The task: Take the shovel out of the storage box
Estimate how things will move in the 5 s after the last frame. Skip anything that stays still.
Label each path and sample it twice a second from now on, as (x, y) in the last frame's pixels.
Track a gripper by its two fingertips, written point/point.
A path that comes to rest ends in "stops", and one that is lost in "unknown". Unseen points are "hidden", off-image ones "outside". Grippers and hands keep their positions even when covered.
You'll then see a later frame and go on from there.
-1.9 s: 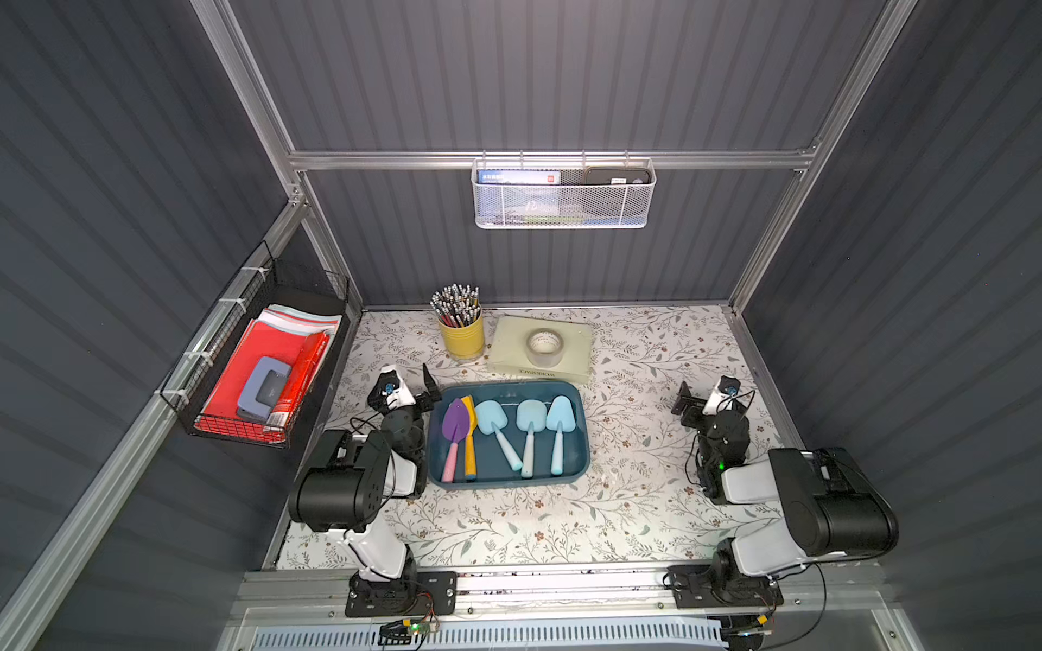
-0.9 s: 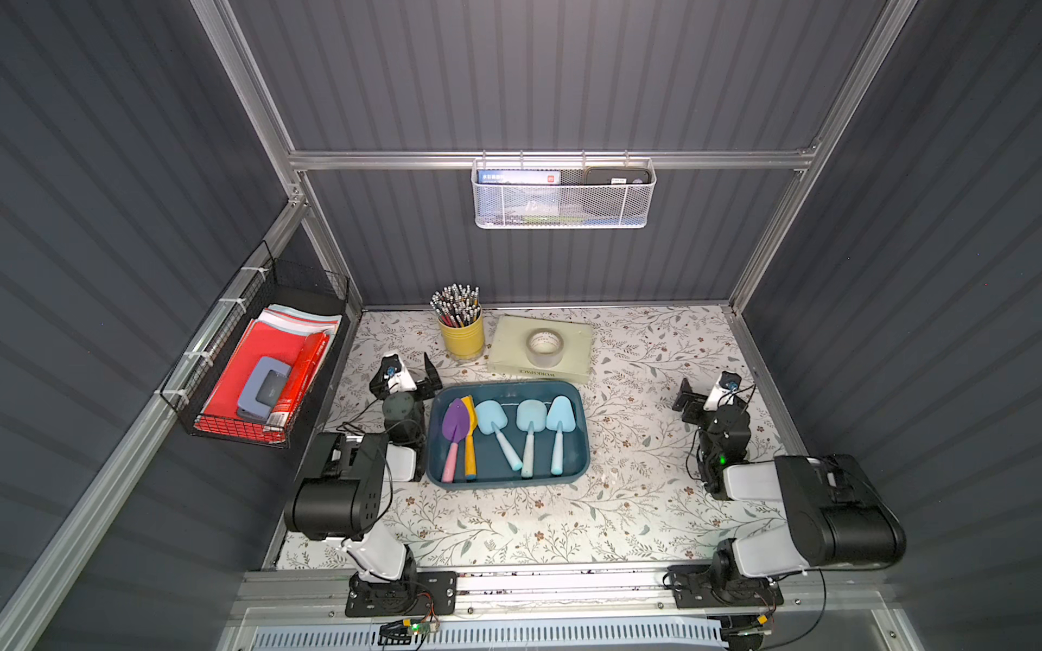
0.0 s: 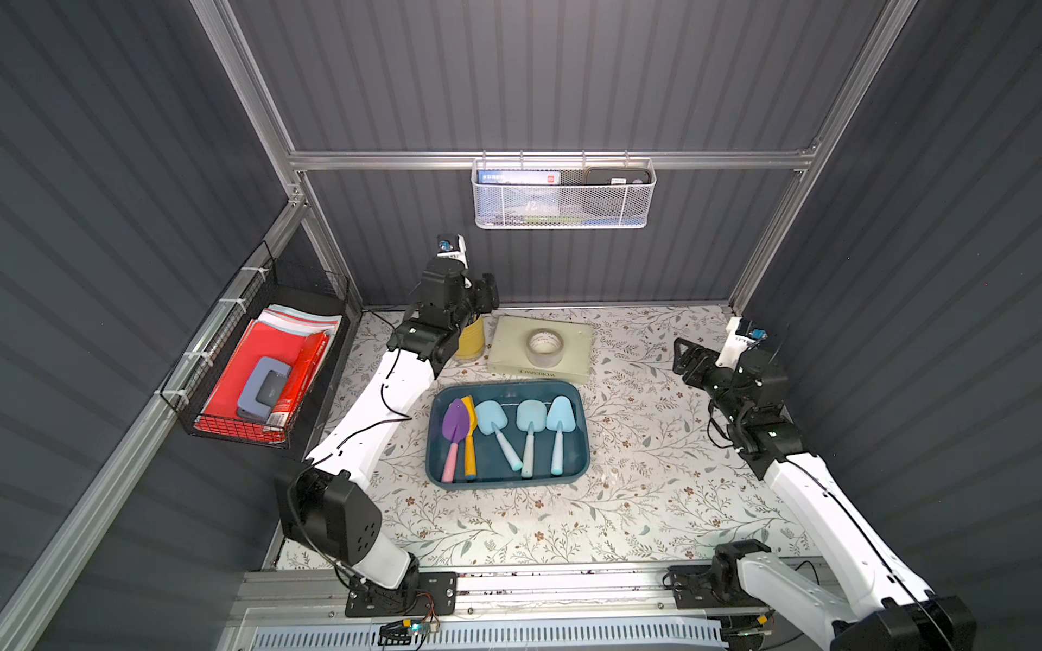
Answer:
yellow shovel: (469, 433) (469, 433) (469, 433) (469, 433) (469, 433) (469, 433) (469, 433) (469, 433) (474, 428) (485, 376) (497, 363)
robot's left gripper: (455, 279)/(490, 276) (500, 354)/(528, 347) (486, 405)/(511, 395) (474, 417)/(496, 408) (458, 402)/(481, 393) (466, 401)/(484, 395) (470, 403)/(483, 399) (471, 404)/(482, 401) (473, 404)/(474, 404) (483, 347)/(485, 346) (497, 330)/(499, 329)
robot's right gripper: (677, 340)/(705, 351) (633, 360)/(660, 365) (614, 371)/(639, 375) (598, 382)/(623, 386) (590, 388)/(614, 391) (586, 392)/(610, 395) (582, 399)/(606, 401) (578, 402)/(602, 404) (572, 405)/(596, 406) (557, 384)/(580, 383) (526, 398)/(542, 396)

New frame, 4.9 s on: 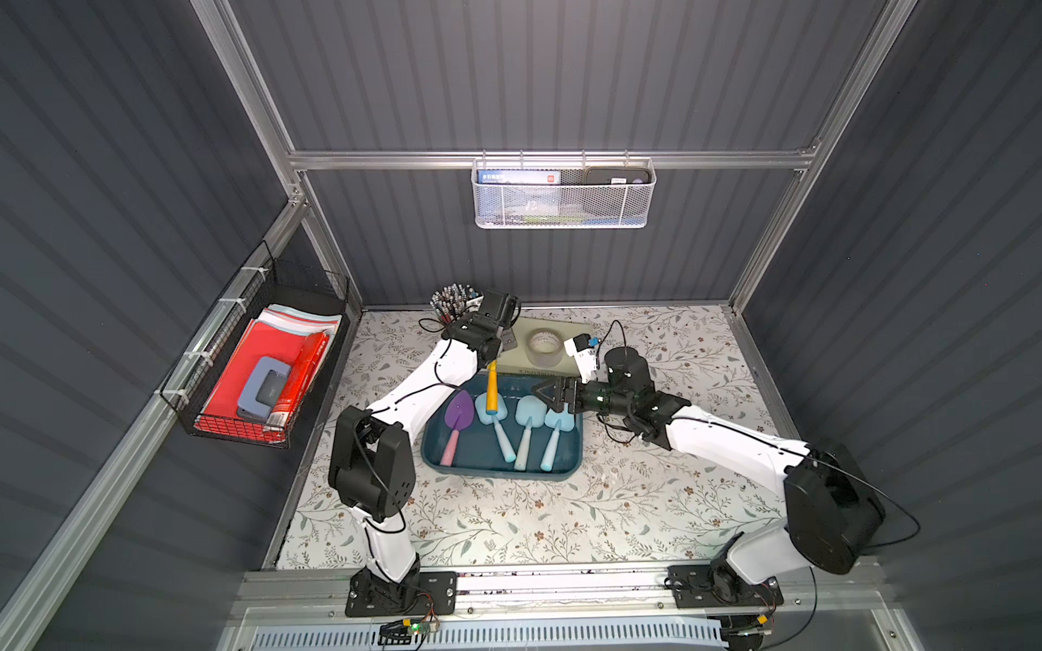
yellow shovel: (493, 365) (511, 356) (519, 354) (521, 356) (520, 357) (519, 358) (521, 357) (523, 354) (531, 349) (539, 345) (631, 347)
robot's left gripper: (493, 337)/(494, 337) (512, 324)/(513, 324) (521, 327)/(522, 326) (522, 329)/(523, 329) (520, 329)/(522, 329) (519, 329)/(520, 329) (520, 327)/(522, 327) (522, 326)/(523, 326) (521, 325)/(524, 323) (485, 303)/(525, 287) (449, 283)/(490, 260)
robot's right gripper: (532, 391)/(549, 389) (512, 401)/(528, 398) (511, 393)/(528, 391) (511, 389)/(523, 388) (518, 386)/(521, 386) (507, 383)/(522, 382) (506, 387)/(522, 386) (505, 386)/(517, 385) (513, 385)/(520, 386) (538, 373)/(544, 373) (628, 374)/(634, 378)

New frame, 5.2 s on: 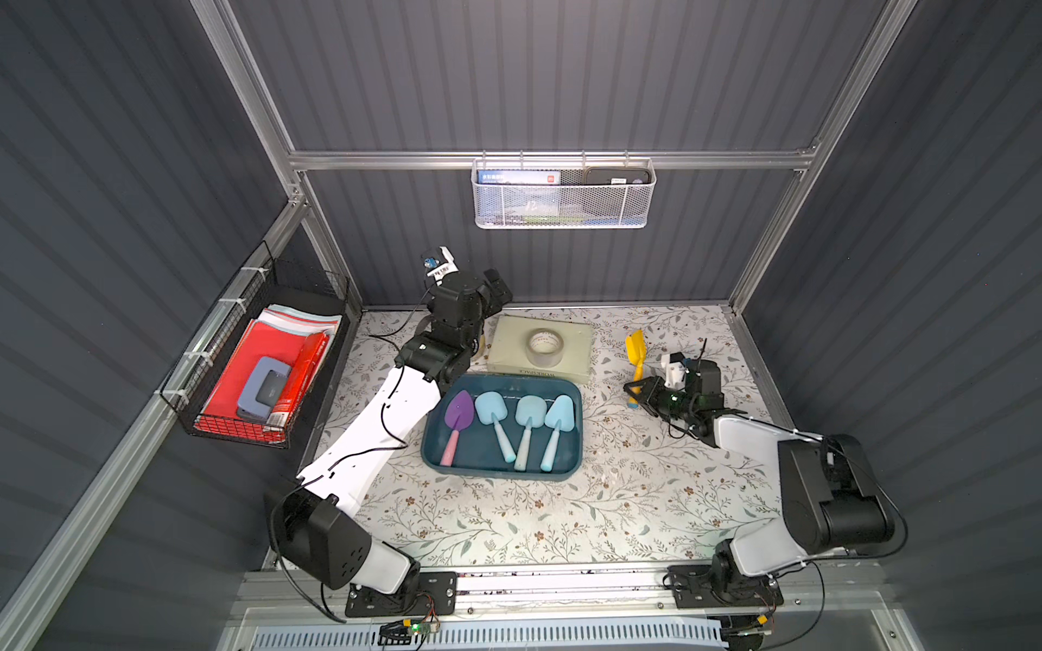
light blue shovel: (497, 423) (497, 423) (497, 423) (497, 423) (497, 423) (497, 423) (497, 423) (497, 423) (497, 423) (502, 422) (509, 405)
robot's left gripper: (456, 292)/(496, 271) (456, 297)/(496, 276) (457, 299)/(496, 278) (464, 341)/(502, 331) (470, 417)/(501, 406) (479, 426)/(504, 415) (479, 428)/(501, 418) (481, 428)/(502, 419) (477, 422)/(497, 414) (487, 415)/(493, 412) (492, 401)/(493, 401)
robot's right gripper: (625, 387)/(630, 392) (618, 392)/(625, 404) (625, 389)/(637, 403) (660, 383)/(678, 398) (654, 386)/(672, 401) (652, 388)/(669, 403) (648, 392)/(664, 406) (646, 391)/(662, 405) (642, 393)/(658, 407) (641, 393)/(657, 407) (630, 389)/(647, 402)

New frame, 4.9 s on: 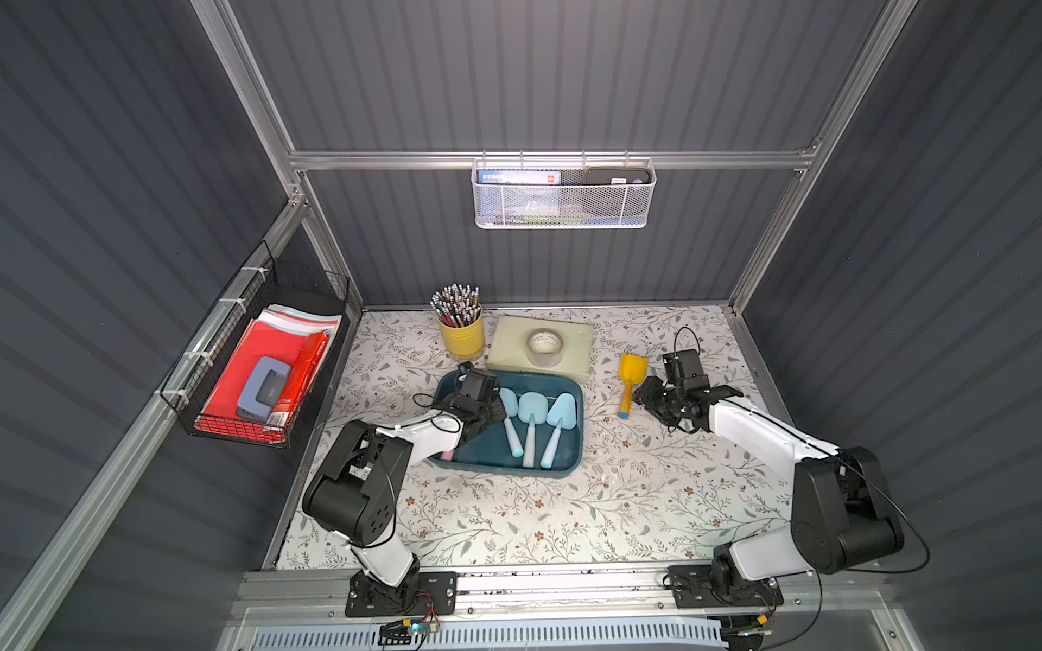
light blue shovel: (508, 418) (513, 352) (526, 350) (532, 346) (535, 341) (623, 325) (650, 357) (662, 392) stops
robot's left gripper: (491, 406)/(493, 405) (495, 341)/(496, 340) (511, 340)/(512, 340) (520, 336)/(521, 335) (521, 333)/(523, 332) (486, 323)/(521, 309) (484, 326)/(519, 312) (485, 327)/(520, 313) (485, 330)/(520, 315) (472, 344)/(507, 332) (467, 347)/(497, 341)
robot's right gripper: (634, 393)/(651, 406) (595, 375)/(607, 385) (552, 366)/(559, 373) (525, 370)/(531, 376) (529, 372)/(532, 376) (601, 354)/(605, 358) (660, 397)/(664, 404) (651, 410)/(655, 417) (647, 401)/(654, 417) (691, 396)/(705, 415) (653, 374)/(666, 388)

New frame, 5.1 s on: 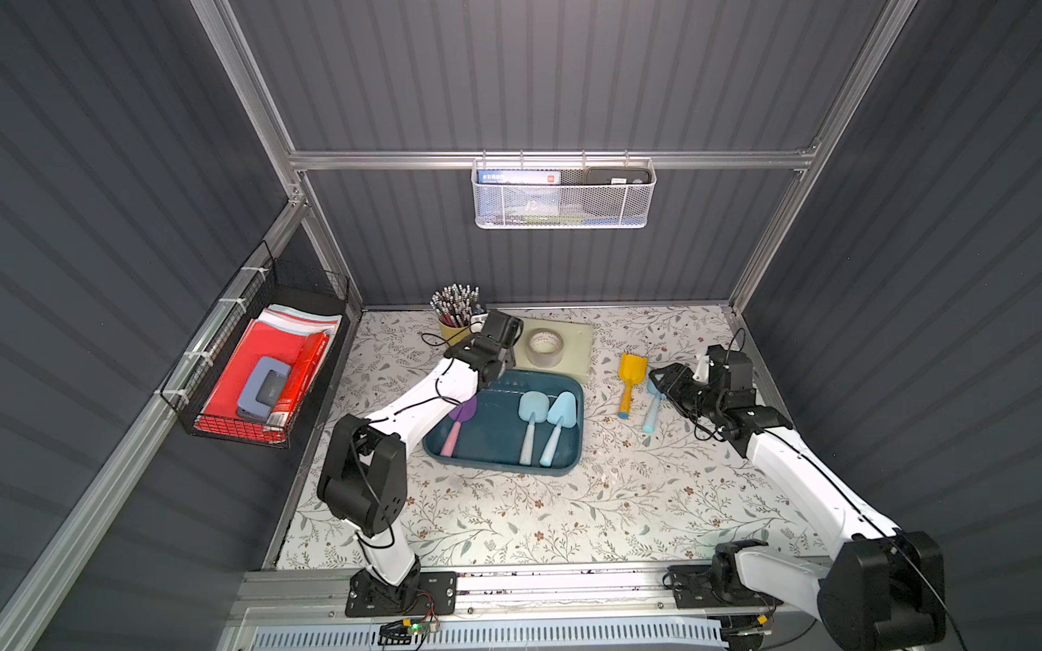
purple shovel with pink handle: (461, 418) (461, 418) hidden (459, 418) (458, 418) (461, 417) (491, 369) (520, 345) (549, 321) (551, 326) (551, 330)
robot's left gripper: (472, 354)/(502, 349) (473, 406)/(501, 407) (468, 405)/(493, 406) (456, 407)/(477, 405) (461, 404)/(470, 404) (464, 396)/(466, 396) (494, 333)/(495, 333) (529, 311)/(531, 310) (547, 291)/(548, 291) (550, 299)/(551, 299) (550, 304)/(551, 303)
robot's right gripper: (651, 373)/(664, 388) (645, 374)/(658, 388) (645, 375)/(658, 390) (644, 377)/(657, 391) (643, 379)/(656, 393) (640, 384)/(652, 398) (616, 382)/(630, 393) (556, 374)/(572, 378) (541, 361)/(560, 362) (535, 356)/(554, 357) (541, 354)/(551, 355)

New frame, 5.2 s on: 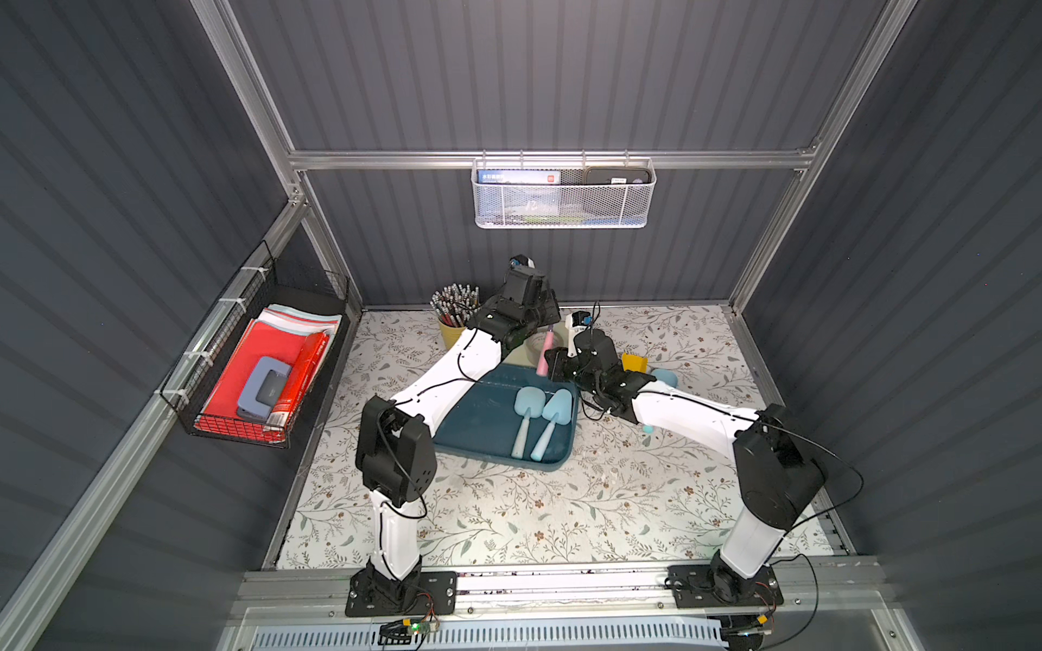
purple shovel with pink handle: (550, 330) (551, 330) (557, 329) (566, 327) (628, 330) (685, 368) hidden hidden (692, 426) stops
robot's left gripper: (550, 304)/(551, 304) (549, 305)/(550, 304) (556, 304)/(557, 304) (559, 300)/(560, 300) (528, 297)/(564, 284) (507, 292)/(542, 276) (512, 307)/(545, 293) (512, 309)/(546, 295) (507, 315)/(540, 304) (519, 377)/(548, 376) (534, 386)/(562, 386)
robot's right gripper: (544, 354)/(549, 354) (538, 354)/(555, 355) (535, 356)/(554, 358) (544, 356)/(552, 357) (576, 361)/(584, 364) (675, 376)/(683, 383) (680, 444)/(689, 452) (673, 446)/(686, 458) (681, 423)/(699, 439) (707, 387)/(726, 408) (695, 383)/(713, 404)

